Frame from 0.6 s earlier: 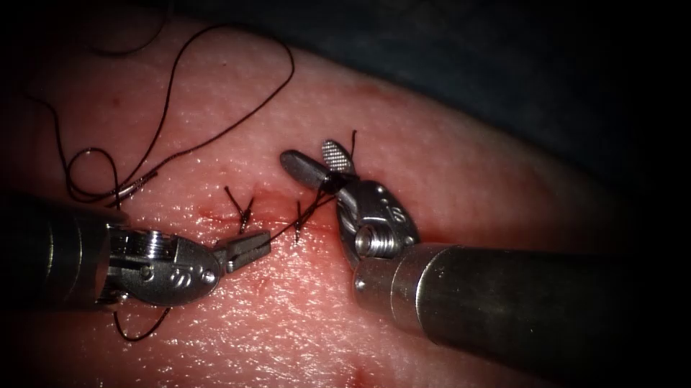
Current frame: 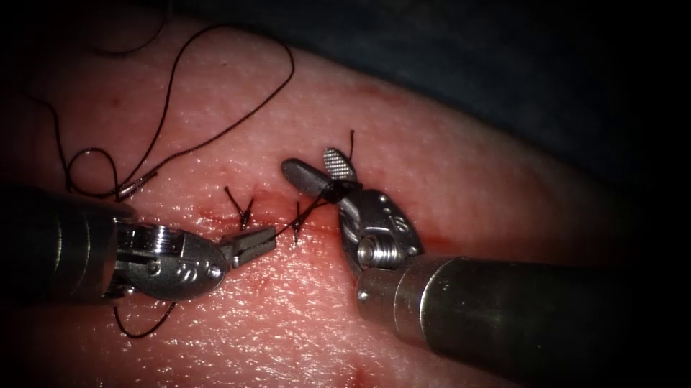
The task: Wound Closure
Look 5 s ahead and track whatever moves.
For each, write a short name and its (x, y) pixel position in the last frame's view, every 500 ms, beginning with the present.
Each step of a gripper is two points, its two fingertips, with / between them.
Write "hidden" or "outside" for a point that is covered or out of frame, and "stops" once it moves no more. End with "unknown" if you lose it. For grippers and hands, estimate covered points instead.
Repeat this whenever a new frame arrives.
black suture thread: (186, 170) (188, 170) (190, 168) (189, 165) (190, 163) (191, 163) (191, 164) (191, 160) (185, 153) (184, 141) (184, 135)
left gripper: (273, 231)/(275, 244) (288, 229)/(288, 242) (302, 226)/(302, 239) (315, 222)/(315, 234) (320, 217)/(320, 231) (322, 219)/(322, 232) (320, 227)/(321, 240) (290, 183)/(291, 196) (297, 118)/(297, 129) (315, 32)/(315, 43) (318, 4)/(318, 10)
right gripper: (285, 164)/(330, 150) (304, 167)/(350, 155) (318, 166)/(364, 155) (313, 143)/(359, 134) (311, 140)/(359, 131) (322, 135)/(357, 130) (341, 134)/(354, 133) (337, 147)/(346, 147) (312, 190)/(324, 188) (288, 231)/(299, 228) (279, 249)/(291, 245)

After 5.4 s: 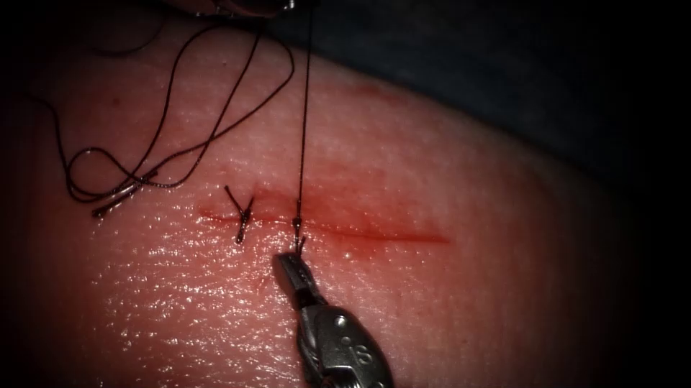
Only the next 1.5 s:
left gripper: (316, 0)/(316, 2) (315, 8)/(315, 18) (309, 11)/(309, 22) (302, 9)/(302, 19)
right gripper: (278, 258)/(289, 253) (272, 281)/(285, 277) (269, 286)/(282, 283) (267, 286)/(279, 281)

